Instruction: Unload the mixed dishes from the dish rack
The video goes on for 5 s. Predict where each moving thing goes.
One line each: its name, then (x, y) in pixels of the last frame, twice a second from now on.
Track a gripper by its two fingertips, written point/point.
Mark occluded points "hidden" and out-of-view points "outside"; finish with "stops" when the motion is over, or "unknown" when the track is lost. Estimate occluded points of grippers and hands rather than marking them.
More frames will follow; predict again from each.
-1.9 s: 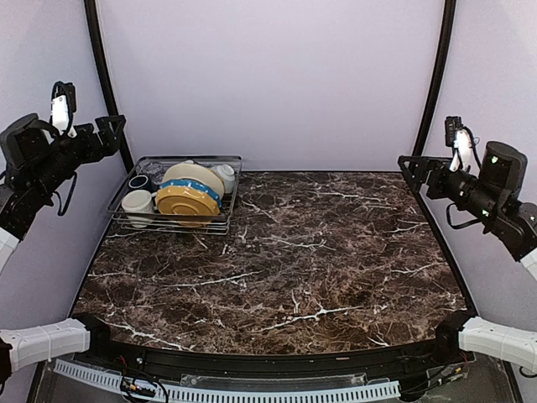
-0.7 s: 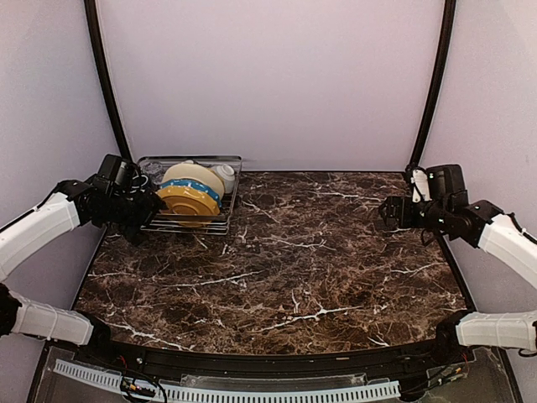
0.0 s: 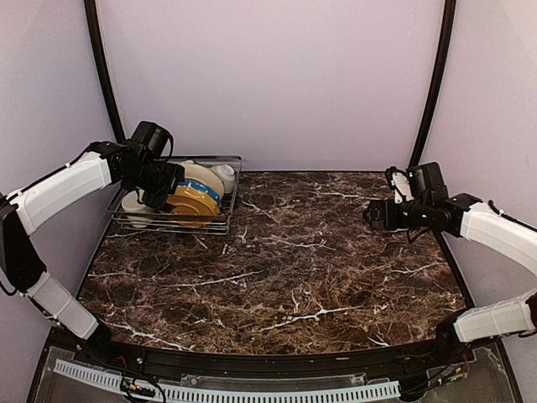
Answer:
yellow dotted plate: (187, 207) (187, 207) (187, 207) (187, 206) (185, 203) (183, 199) (180, 195) (182, 184) (179, 186) (174, 198) (175, 187)
robot's left gripper: (174, 206)/(182, 182) (177, 202)/(183, 182) (181, 202)/(186, 187) (185, 200)/(188, 190) (185, 196)/(189, 187) (180, 189)/(184, 180) (178, 187)/(183, 178) (168, 169)/(173, 159) (163, 178)/(168, 168) (153, 194)/(157, 183) (154, 186)/(158, 175)
robot's right gripper: (364, 215)/(393, 213) (361, 213)/(391, 210) (359, 214)/(388, 211) (359, 216)/(388, 213) (358, 213)/(387, 210) (355, 215)/(384, 212) (340, 215)/(367, 211) (330, 214)/(357, 209) (327, 216)/(355, 210) (321, 215)/(349, 210) (317, 215)/(345, 209)

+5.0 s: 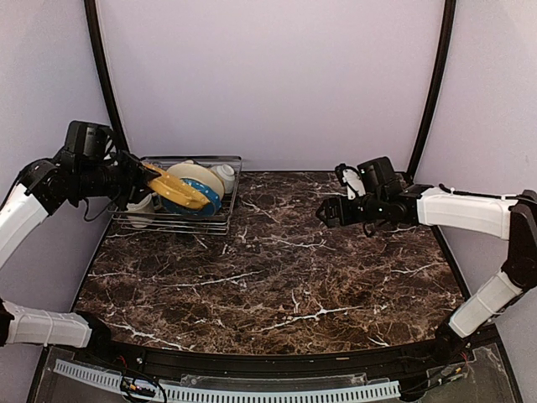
yellow dotted plate: (175, 186) (211, 169) (253, 195) (283, 223) (293, 236) (327, 238) (354, 247) (304, 292) (269, 306) (258, 310) (258, 311)
robot's left gripper: (155, 185)/(159, 174) (190, 171)/(193, 162) (229, 196)/(231, 188) (256, 222)/(259, 215) (247, 232)/(257, 217) (217, 220)/(237, 211) (197, 207)/(220, 206) (198, 213)/(221, 211) (196, 215)/(219, 212) (196, 216)/(219, 213) (161, 210)/(190, 204)
robot's right gripper: (316, 214)/(344, 209) (306, 212)/(331, 216) (300, 203)/(313, 218) (299, 226)/(301, 233) (312, 235)/(313, 238) (352, 229)/(354, 232) (377, 247)/(380, 250) (318, 286)/(321, 287) (280, 293)/(283, 294) (276, 295)/(279, 296) (275, 281)/(292, 278)

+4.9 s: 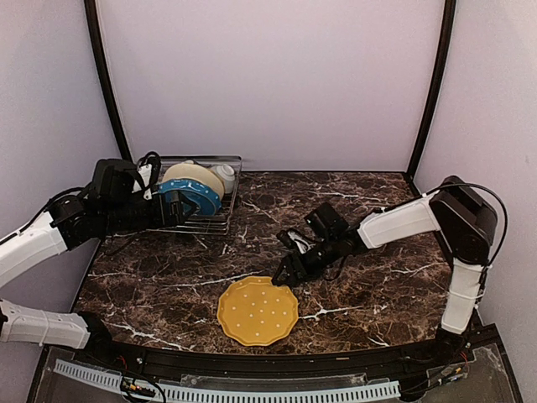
blue dotted plate: (190, 199) (190, 199) (190, 199) (190, 199) (190, 199) (190, 199) (190, 199) (190, 199) (188, 198) (175, 185) (175, 184)
robot's left gripper: (166, 212)/(195, 206) (141, 204)/(169, 188) (161, 215)/(181, 187) (174, 207)/(185, 180) (179, 204)/(187, 181) (184, 198)/(190, 179) (182, 193)/(185, 183) (181, 193)/(184, 183) (179, 191)/(182, 181) (162, 177)/(165, 167) (160, 181)/(164, 170)
robot's right gripper: (274, 283)/(288, 281) (295, 268)/(318, 261) (310, 263)/(338, 255) (328, 240)/(358, 237) (329, 241)/(359, 238) (326, 244)/(355, 241) (326, 245)/(355, 243) (326, 243)/(356, 241) (326, 242)/(356, 241) (325, 242)/(354, 242) (323, 244)/(352, 244)

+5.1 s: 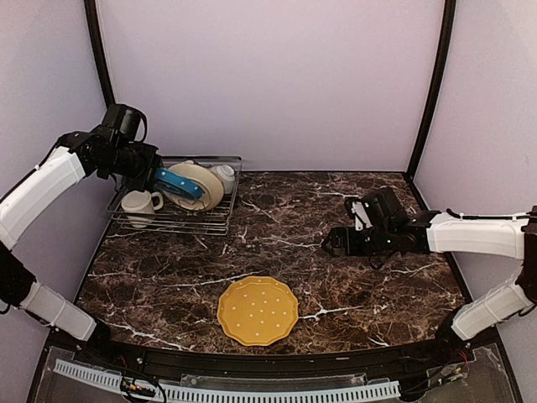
blue dotted plate: (175, 184) (206, 195) (226, 204) (237, 210) (251, 226) (265, 261) (261, 287) (259, 297) (256, 300) stops
robot's left gripper: (158, 178)/(162, 167) (183, 193)/(187, 184) (202, 205)/(203, 199) (215, 214)/(214, 209) (215, 231)/(216, 218) (186, 244)/(201, 232) (177, 220)/(197, 209) (175, 224)/(194, 213) (175, 225)/(194, 214) stops
robot's right gripper: (322, 246)/(351, 246) (313, 243)/(339, 243) (284, 219)/(297, 228) (267, 217)/(271, 223) (274, 229)/(275, 232) (291, 255)/(294, 258) (283, 280)/(286, 282) (280, 289)/(284, 290) (278, 291)/(282, 292) (277, 296)/(286, 296) (274, 292)/(294, 290)

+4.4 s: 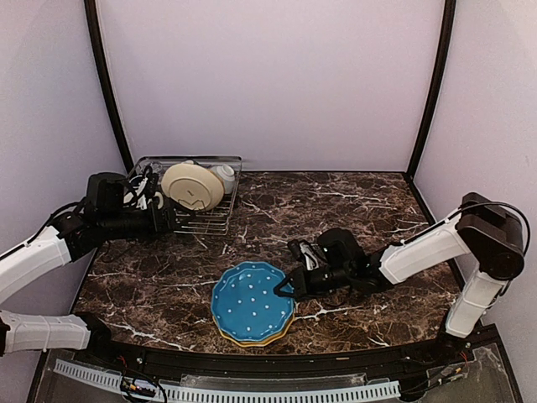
robot's left gripper: (175, 226)/(195, 215) (175, 227)/(195, 216) (161, 213)/(187, 204) (160, 192)/(188, 175) (173, 195)/(188, 167) (185, 194)/(196, 164) (186, 185)/(192, 164) (186, 183)/(190, 167) (184, 182)/(189, 166) (182, 180)/(187, 165) (179, 179)/(184, 164)
robot's right gripper: (275, 292)/(280, 292) (276, 295)/(290, 294) (279, 286)/(306, 281) (289, 274)/(317, 269) (296, 274)/(324, 269) (300, 274)/(328, 270) (300, 273)/(328, 269) (299, 273)/(326, 270) (298, 274)/(325, 271) (297, 276)/(324, 272) (288, 265)/(315, 260)

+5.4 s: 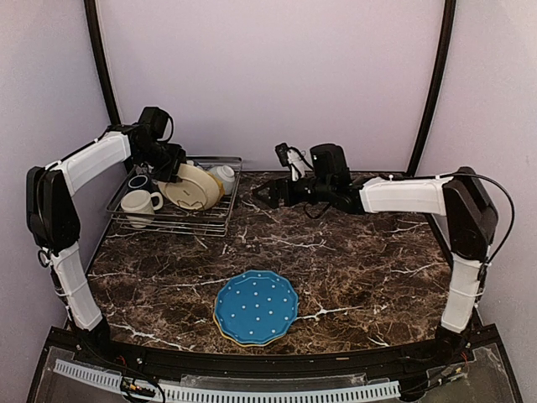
cream plate: (188, 187) (190, 188) (191, 188) (191, 188) (191, 188) (191, 188) (191, 188) (190, 192) (176, 202) (174, 205) (172, 207)
wire dish rack: (177, 196) (177, 196) (177, 196) (177, 196) (177, 196) (177, 196) (177, 196) (175, 198) (168, 207) (165, 210) (165, 212)
cream mug: (140, 207) (140, 207) (140, 207) (140, 207) (140, 207) (140, 207) (140, 207) (139, 208) (133, 210) (129, 212) (123, 211)
white cup: (223, 178) (223, 178) (223, 178) (223, 178) (223, 178) (223, 178) (223, 178) (221, 181) (209, 194) (208, 197) (207, 200)
small pale cup: (190, 170) (190, 170) (190, 170) (190, 170) (190, 170) (190, 170) (190, 170) (188, 171) (182, 180) stops
yellow bowl: (199, 186) hidden hidden hidden hidden hidden hidden hidden (183, 199) stops
robot's left gripper: (179, 179)/(184, 164) (179, 179)/(185, 164) (173, 154)/(190, 127) (135, 176)/(161, 163) (151, 183)/(173, 167) (154, 208)/(171, 194) (144, 229)/(162, 210) (146, 239)/(162, 216) (139, 238)/(156, 216) (138, 212)/(155, 198) (152, 217)/(169, 206)
robot's right gripper: (253, 195)/(274, 188) (229, 190)/(243, 185) (219, 192)/(228, 186) (221, 197)/(231, 192) (224, 198)/(233, 192) (217, 197)/(225, 187) (216, 197)/(221, 188) (215, 196)/(217, 193) (200, 211)/(202, 209) (189, 216)/(192, 211) (184, 214)/(185, 212)

